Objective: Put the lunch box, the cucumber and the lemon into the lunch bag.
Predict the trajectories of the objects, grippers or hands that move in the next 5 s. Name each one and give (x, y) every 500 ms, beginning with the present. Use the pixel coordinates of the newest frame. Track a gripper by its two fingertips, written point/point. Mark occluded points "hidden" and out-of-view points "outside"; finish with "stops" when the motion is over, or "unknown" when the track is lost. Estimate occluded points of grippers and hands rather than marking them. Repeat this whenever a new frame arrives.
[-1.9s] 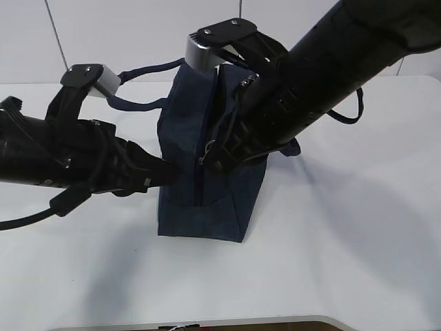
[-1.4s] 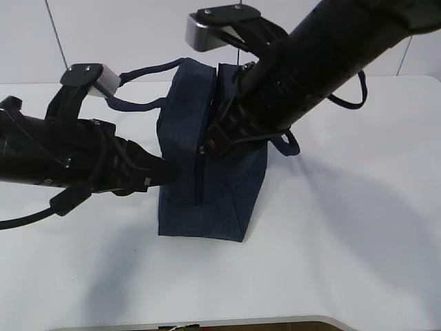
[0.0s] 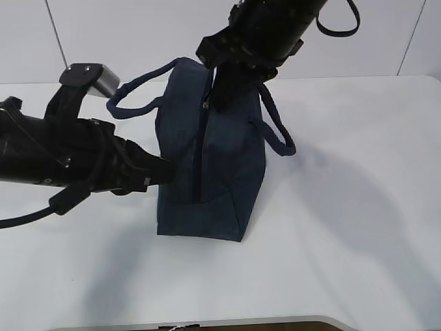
navy blue lunch bag: (209, 150) (206, 148) (200, 145) (201, 142) (203, 140) (183, 131) (167, 130) (162, 128) (159, 129) (163, 126) (157, 129)
robot's left gripper: (180, 173)/(181, 174) (178, 176)/(178, 176) (176, 177)/(176, 177) (175, 178)/(175, 178) (162, 172)/(162, 172) (109, 133)/(109, 133) (96, 128)/(96, 128) (95, 129)/(95, 129) (97, 130)/(97, 130) stops
robot's right gripper: (216, 105)/(216, 105) (214, 83)/(214, 83) (202, 56)/(202, 56) (219, 56)/(219, 56) (248, 56)/(248, 56) (249, 59)/(250, 59) (227, 54)/(227, 54) (213, 49)/(213, 49) (203, 41)/(203, 41) (204, 41)/(204, 41) (205, 47)/(205, 47)

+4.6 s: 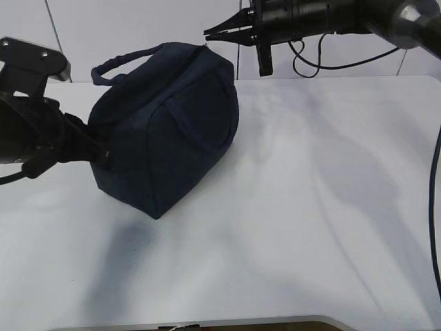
navy blue lunch bag: (164, 126) (155, 130) (147, 133) (145, 131) (150, 126) (155, 124) (159, 126) (163, 129) stops
robot's left gripper: (102, 133)/(103, 133) (94, 129)/(94, 129) (75, 121)/(75, 121) (72, 120)/(72, 120) (80, 119)/(80, 119) (94, 126)/(94, 126) (115, 133)/(129, 138) (96, 49)/(125, 46) outside (153, 43)/(171, 35) (148, 65)/(167, 60)
robot's right gripper: (205, 39)/(205, 40) (206, 50)/(206, 50) (219, 76)/(219, 76) (221, 82)/(221, 82) (215, 56)/(215, 56) (194, 67)/(194, 68) (198, 60)/(198, 60) stops

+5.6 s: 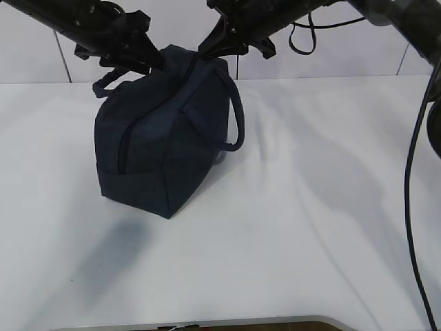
navy blue lunch bag: (163, 130) (161, 130) (160, 129) (159, 129) (161, 128) (161, 129) (160, 133) (156, 138) (153, 141) (153, 136) (152, 134)
robot's left gripper: (159, 71)/(171, 67) (159, 64)/(175, 55) (155, 65)/(164, 60) (159, 65)/(160, 65) (161, 64)/(161, 64) (161, 69)/(161, 68) (161, 71)/(162, 71) (155, 80)/(156, 79) (156, 75)/(157, 75) (157, 65)/(158, 65) (158, 58)/(158, 58)
robot's right gripper: (198, 60)/(198, 60) (195, 58)/(195, 58) (193, 56)/(193, 56) (193, 54)/(193, 54) (208, 43)/(208, 43) (209, 48)/(209, 48) (216, 52)/(216, 52) (221, 77)/(221, 77) (233, 91)/(233, 91) (240, 102)/(240, 102) (234, 115)/(234, 115)

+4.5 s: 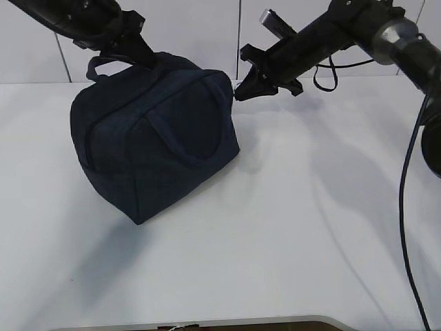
navy blue lunch bag: (153, 136) (152, 133) (150, 130) (146, 125) (150, 130) (137, 114) (142, 108) (155, 107) (156, 102) stops
robot's left gripper: (157, 65)/(158, 65) (158, 58)/(158, 58) (157, 57)/(157, 57) (152, 56)/(153, 56) (169, 76)/(170, 76) (156, 50)/(156, 50) (164, 41)/(164, 41) (167, 40)/(167, 40) (171, 25)/(174, 35) (127, 58)/(137, 67) (50, 26)/(66, 38)
robot's right gripper: (240, 102)/(240, 102) (234, 115)/(234, 116) (233, 116)/(239, 118) (224, 95)/(238, 102) (234, 65)/(249, 71) (237, 54)/(253, 60) (240, 54)/(256, 59) (240, 55)/(257, 59) (240, 55)/(257, 59) (260, 34)/(278, 34) (276, 17)/(295, 14)

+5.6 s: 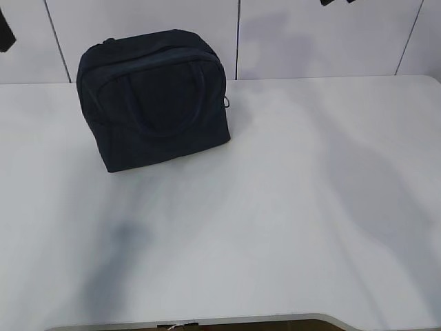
robot's left gripper: outside/(12, 46) outside outside stops
robot's right gripper: (317, 1)/outside (367, 9)/(392, 5) (430, 99)/outside outside outside stops

